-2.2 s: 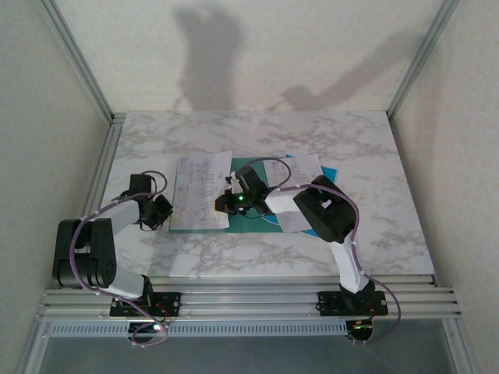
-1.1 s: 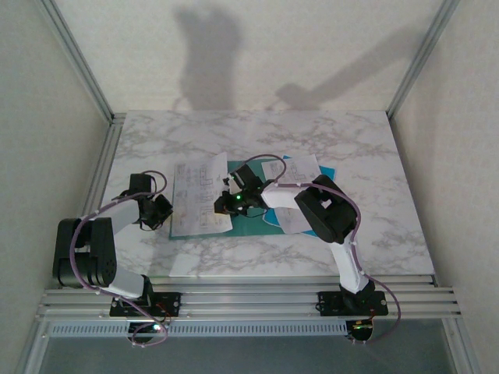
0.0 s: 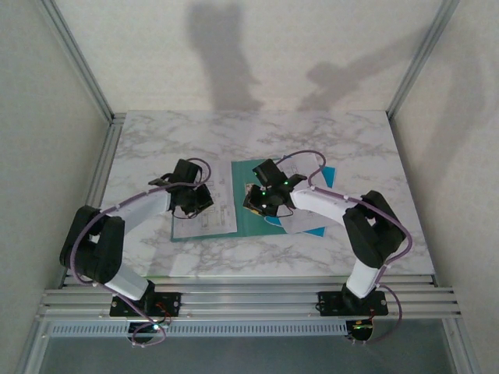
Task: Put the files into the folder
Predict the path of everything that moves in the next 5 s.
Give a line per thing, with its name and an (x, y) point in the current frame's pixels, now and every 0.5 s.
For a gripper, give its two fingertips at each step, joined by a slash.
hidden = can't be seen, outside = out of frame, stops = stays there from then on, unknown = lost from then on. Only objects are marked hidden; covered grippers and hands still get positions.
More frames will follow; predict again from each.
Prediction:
blue file: (301, 194) (301, 192) (304, 189) stops
robot's left gripper: (209, 204)/(209, 204) (206, 220)/(206, 220) (210, 227)/(210, 227) stops
robot's right gripper: (247, 206)/(252, 209) (250, 217)/(254, 220) (256, 215)/(261, 217) (250, 195)/(260, 201) (247, 195)/(256, 202) (245, 193)/(255, 201) (247, 196)/(257, 202) (248, 197)/(259, 203) (248, 184)/(260, 190) (251, 194)/(266, 205) (234, 163)/(247, 175)

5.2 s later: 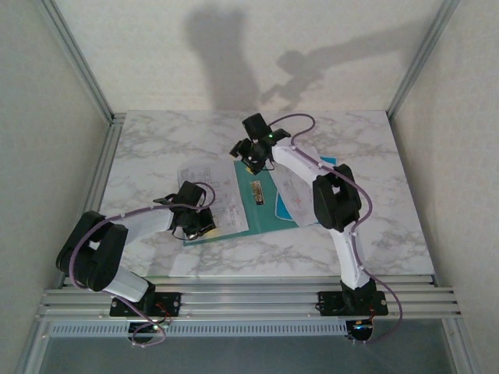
robot's left gripper: (212, 228)/(212, 228) (220, 200)/(224, 198) (234, 196)/(235, 196) (234, 203)/(234, 203) (234, 203)/(234, 203) (234, 204)/(234, 203) (234, 206)/(235, 206) (248, 198)/(252, 196) (274, 216)/(280, 213) (278, 216)/(279, 216) (284, 219)/(284, 219)
robot's right gripper: (235, 156)/(247, 167) (255, 170)/(266, 179) (251, 188)/(262, 202) (237, 166)/(246, 180) (237, 158)/(246, 171) (254, 183)/(262, 192) (255, 203)/(261, 209) (279, 185)/(285, 192) (306, 193)/(312, 200) (303, 206)/(309, 215) (301, 203)/(304, 212)

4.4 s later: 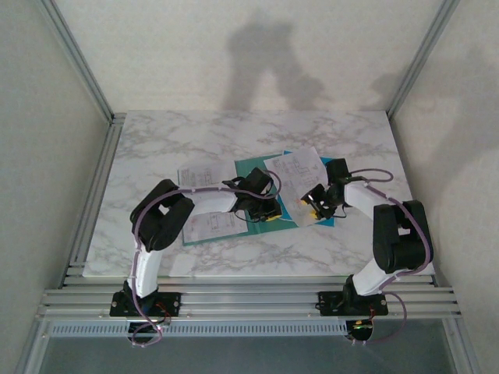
white printed sheet with red stamp: (302, 185) (302, 185) (302, 183) (303, 185) (304, 185) (305, 186) (301, 188) (294, 189) (290, 189) (286, 183) (287, 188)
blue file: (306, 186) (304, 187) (302, 187) (302, 187) (301, 187) (301, 187) (298, 188) (291, 189) (288, 189) stops
robot's left gripper: (277, 216)/(280, 215) (283, 217)/(283, 217) (281, 221)/(287, 218) (278, 220)/(288, 215) (283, 217)/(291, 213) (283, 217)/(288, 215) (282, 219)/(282, 219) (274, 221)/(274, 221) (270, 221)/(270, 221) (268, 222)/(272, 219) (265, 220)/(269, 217)
robot's right gripper: (304, 204)/(310, 212) (301, 204)/(305, 213) (301, 202)/(304, 212) (301, 202)/(303, 212) (298, 204)/(300, 214) (295, 204)/(298, 214) (296, 172)/(305, 188) (299, 175)/(310, 190) (292, 179)/(302, 193) (281, 187)/(290, 200) (281, 193)/(291, 205)

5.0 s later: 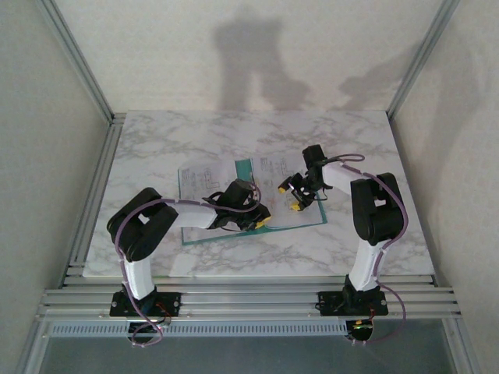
robot's right gripper: (281, 193)/(291, 205) (282, 196)/(293, 207) (279, 196)/(290, 207) (278, 192)/(291, 204) (299, 167)/(311, 181) (303, 171)/(316, 185) (297, 183)/(309, 195) (296, 185)/(308, 197) (294, 184)/(307, 195) (294, 186)/(307, 197) (294, 188)/(308, 199)

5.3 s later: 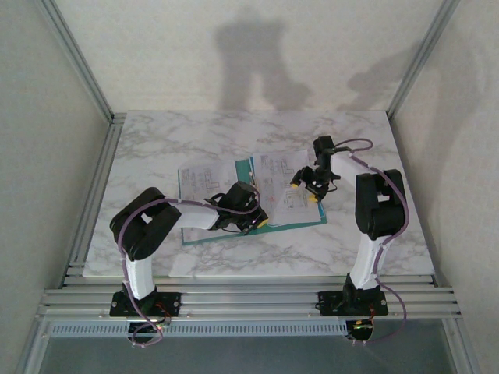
robot's left gripper: (266, 220)/(266, 220) (264, 221)/(269, 216) (264, 221)/(268, 217) (264, 221)/(268, 217) (264, 221)/(268, 217) (258, 219)/(265, 211) (220, 217)/(223, 214) (207, 223)/(208, 221) stops
robot's right gripper: (295, 187)/(309, 197) (293, 185)/(307, 194) (289, 176)/(304, 184) (265, 172)/(279, 180) (264, 175)/(278, 183) (263, 168)/(277, 177) (256, 164)/(257, 165) (250, 166)/(250, 166) stops

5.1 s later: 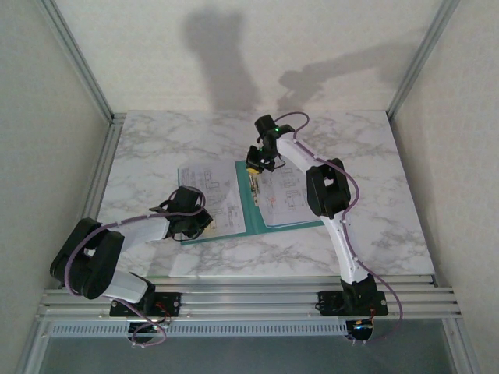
green folder with metal clip: (250, 196) (251, 196) (251, 196) (254, 195) (266, 191) (286, 184) (293, 183) stops
white printed sheet: (211, 199) (211, 199) (211, 199) (214, 199) (229, 198) (254, 199) (261, 200) stops
white printed sheet with red stamp: (286, 188) (286, 188) (286, 189) (289, 187) (300, 181) (316, 169) (321, 167) stops
blue file: (286, 189) (286, 190) (286, 190) (289, 189) (300, 182) (317, 171) (322, 168) stops
robot's left gripper: (207, 223)/(208, 221) (207, 223)/(208, 221) (207, 223)/(208, 221) (208, 223)/(209, 221) (228, 222)/(230, 220) (261, 223)/(262, 222) (270, 223)/(271, 223) stops
robot's right gripper: (250, 170)/(250, 171) (249, 170)/(249, 171) (248, 178)/(249, 179) (261, 184)/(267, 188) (274, 185)/(279, 193) (295, 177)/(300, 186) (296, 167)/(301, 176) (297, 172)/(301, 177) stops

